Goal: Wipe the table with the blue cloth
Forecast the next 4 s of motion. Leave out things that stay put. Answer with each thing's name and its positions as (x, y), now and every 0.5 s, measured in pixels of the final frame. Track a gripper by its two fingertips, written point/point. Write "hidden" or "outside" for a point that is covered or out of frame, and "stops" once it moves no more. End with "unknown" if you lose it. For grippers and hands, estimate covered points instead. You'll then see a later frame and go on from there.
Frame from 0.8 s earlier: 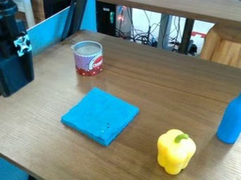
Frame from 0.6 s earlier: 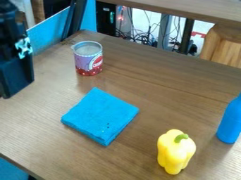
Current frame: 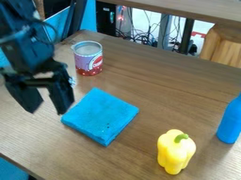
blue cloth: (100, 116) (100, 116) (100, 116) (100, 116) (109, 106) (124, 93) (134, 79) (125, 80) (117, 86)
robot gripper: (33, 112)/(61, 113) (69, 106)/(95, 113) (80, 109)/(105, 119) (91, 113)/(115, 125) (104, 104)/(127, 116) (119, 91)/(141, 101) (129, 78)/(150, 85) (121, 78)/(143, 85) (112, 84)/(134, 91)

